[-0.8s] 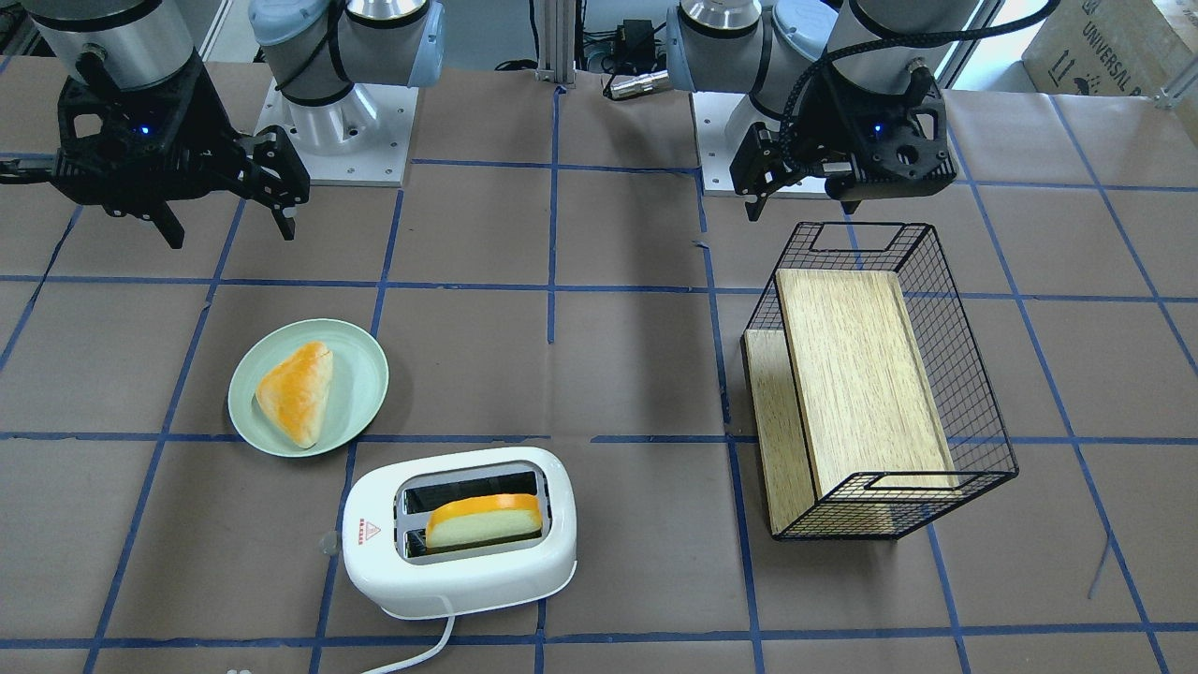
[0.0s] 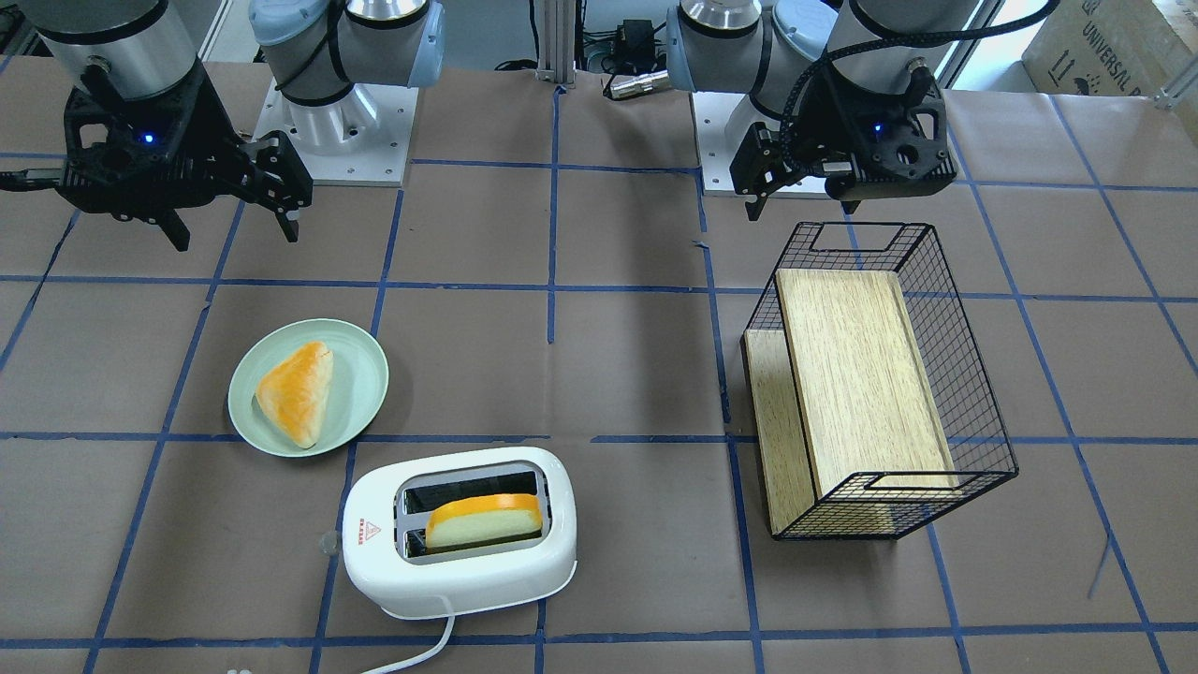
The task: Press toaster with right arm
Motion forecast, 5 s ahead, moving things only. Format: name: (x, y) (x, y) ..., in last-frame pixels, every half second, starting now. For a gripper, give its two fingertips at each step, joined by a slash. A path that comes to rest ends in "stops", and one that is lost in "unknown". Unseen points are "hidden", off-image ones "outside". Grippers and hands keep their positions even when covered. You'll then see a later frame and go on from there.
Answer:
left gripper: (183, 249)/(294, 240) (206, 326)/(266, 321) (229, 403)/(240, 401) (249, 482)/(260, 476) (292, 502)/(300, 495) (311, 517)/(317, 510) (316, 531)/(321, 524) (318, 545)/(322, 537) (328, 550)/(330, 543) (341, 552)/(343, 545) (342, 557)/(344, 549)

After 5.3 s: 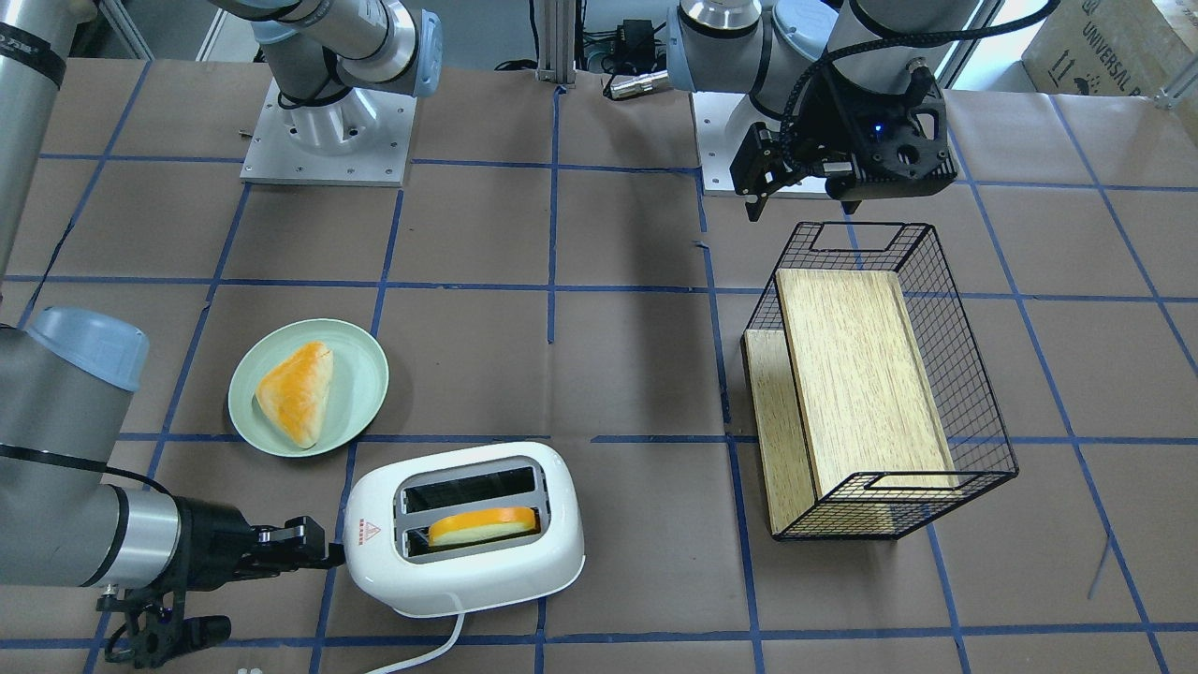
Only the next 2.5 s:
left gripper: (343, 560)/(344, 552) (291, 489)/(329, 478) (239, 419)/(314, 404) (188, 349)/(299, 330) (180, 294)/(292, 280) (178, 253)/(286, 243)

